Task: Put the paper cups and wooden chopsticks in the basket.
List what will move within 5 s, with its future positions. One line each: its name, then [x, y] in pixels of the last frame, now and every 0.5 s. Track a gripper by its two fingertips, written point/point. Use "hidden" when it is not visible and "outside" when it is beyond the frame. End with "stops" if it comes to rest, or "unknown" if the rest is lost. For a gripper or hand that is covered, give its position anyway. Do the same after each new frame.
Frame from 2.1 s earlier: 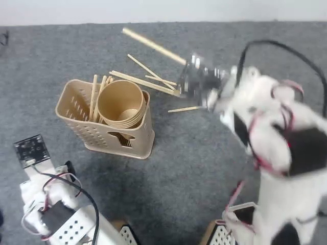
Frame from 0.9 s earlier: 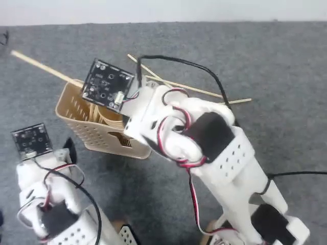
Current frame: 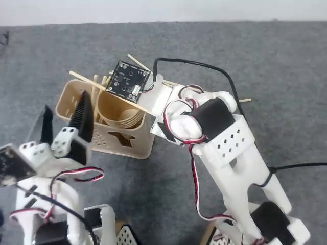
wooden chopstick: [122, 99] [102, 106] [86, 109] [87, 107] [87, 108] [87, 106] [88, 104] [89, 102] [90, 100] stops
left gripper: [46, 105]/[85, 91] [58, 105]/[94, 90] [66, 104]/[101, 89] [65, 99]/[93, 87] [66, 98]/[82, 89] [72, 96]/[80, 91] [79, 94]/[87, 90] [77, 97]/[100, 90] [75, 101]/[112, 90] [74, 100]/[95, 91] [76, 99]/[93, 93]
right gripper: [151, 115]/[153, 112] [140, 123]/[142, 120] [131, 129]/[134, 126] [128, 128]/[130, 125] [127, 124]/[129, 120] [128, 121]/[130, 117] stops

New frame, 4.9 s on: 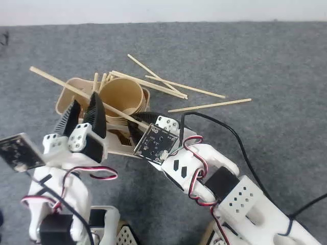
wooden chopstick: [90, 99] [90, 97] [90, 97] [90, 97] [91, 99] [91, 100] [91, 99] [81, 96] [64, 98] [54, 93] [59, 82]
left gripper: [76, 100]/[95, 92] [80, 98]/[85, 96] [78, 98]/[89, 93] [77, 98]/[94, 89] [78, 97]/[90, 90] [79, 96]/[85, 92] [80, 94]/[84, 91] [69, 92]/[74, 88] [42, 95]/[49, 91] [33, 89]/[39, 85] [53, 79]/[59, 76]
right gripper: [128, 119]/[131, 116] [128, 119]/[131, 116] [128, 119]/[131, 116] [128, 119]/[131, 116] [129, 119]/[132, 115] [131, 119]/[134, 114] [130, 118]/[134, 114] [134, 120]/[142, 107] [146, 120]/[159, 102] [172, 120]/[189, 102] [201, 123]/[219, 110]

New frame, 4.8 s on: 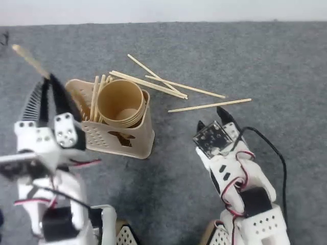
wooden chopstick: [54, 82] [67, 82] [71, 97] [70, 111] [61, 129] [83, 116] [80, 107] stops
beige plastic basket: [107, 120] [107, 120] [107, 120] [103, 123] [91, 134] [103, 126] [107, 121] stops
stack of brown paper cups: [121, 104] [121, 104] [121, 104] [113, 111] [89, 135] [114, 122] [120, 109] stops
left gripper: [45, 78]/[51, 74] [64, 81]/[71, 78] [58, 95]/[86, 90] [43, 118]/[80, 111] [17, 143]/[47, 129] [28, 122]/[58, 110] [0, 110]/[16, 91] [4, 159]/[21, 142] [12, 165]/[30, 149] [14, 164]/[32, 148] [13, 159]/[32, 141]
right gripper: [200, 121]/[218, 107] [202, 127]/[219, 114] [205, 127]/[223, 115] [209, 119]/[229, 108] [206, 100]/[225, 90] [206, 98]/[223, 88] [206, 106]/[217, 92] [209, 113]/[214, 96] [210, 114]/[212, 99] [210, 110]/[210, 104] [213, 108]/[213, 104]

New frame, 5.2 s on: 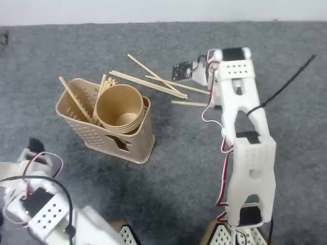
wooden chopstick: [216, 106] [203, 84] [189, 73] [172, 81] [158, 81] [150, 88] [139, 97] [137, 98] [136, 99] [135, 99] [133, 101]
left gripper: [13, 156]/[32, 138] [21, 109]/[46, 88] [46, 82]/[77, 59] [97, 82]/[135, 63] [91, 89]/[120, 76] [95, 88]/[116, 79] [97, 88]/[114, 82] [97, 88]/[103, 86] [97, 88]/[102, 86] [97, 88]/[105, 85] [98, 89]/[111, 83]
right gripper: [215, 108]/[215, 104] [201, 84]/[203, 81] [187, 74]/[190, 70] [171, 83]/[174, 79] [156, 82]/[159, 79] [152, 91]/[155, 88] [145, 102]/[148, 98] [145, 103]/[147, 99] [145, 104]/[147, 100] [144, 104]/[146, 101] [141, 106]/[144, 102]

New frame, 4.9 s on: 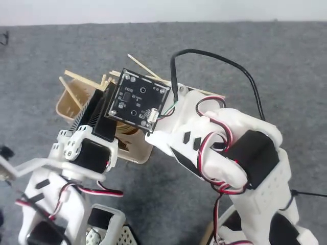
wooden chopstick: [133, 101] [133, 101] [131, 104] [132, 118] [131, 190] [131, 196] stops
left gripper: [98, 89]/[112, 82] [100, 88]/[106, 85] [100, 87]/[106, 84] [97, 82]/[103, 80] [74, 97]/[79, 92] [0, 161]/[6, 135] [0, 186]/[0, 176] [0, 197]/[0, 188] stops
right gripper: [142, 106]/[144, 102] [141, 107]/[144, 103] [137, 110]/[140, 106] [148, 115]/[153, 108] [148, 123]/[157, 104] [162, 162]/[163, 144] [160, 190]/[160, 174] [156, 204]/[155, 187] [159, 203]/[158, 188] [159, 202]/[158, 189] [158, 200]/[158, 193]

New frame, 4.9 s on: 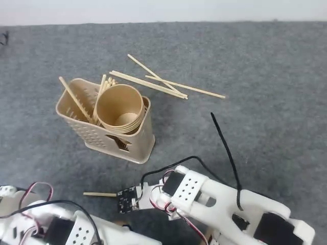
wooden chopstick: [133, 195] [132, 196] [129, 193] [117, 159] [125, 111] [129, 69] [99, 89] [88, 106] [90, 108] [87, 107] [79, 107]
left gripper: [0, 198]/[0, 189] [0, 196]/[0, 186] [0, 186]/[2, 170] [8, 159]/[20, 139] [46, 125]/[62, 109] [86, 105]/[106, 95] [95, 104]/[113, 95] [93, 105]/[112, 95] [93, 105]/[99, 102] [91, 104]/[97, 101] [83, 104]/[89, 102]
right gripper: [158, 200]/[158, 193] [158, 199]/[158, 195] [158, 194]/[158, 190] [159, 167]/[160, 163] [168, 130]/[169, 126] [167, 96]/[170, 92] [160, 126]/[164, 121] [152, 136]/[155, 132] [149, 138]/[152, 134] [149, 138]/[151, 134] [150, 141]/[153, 132]

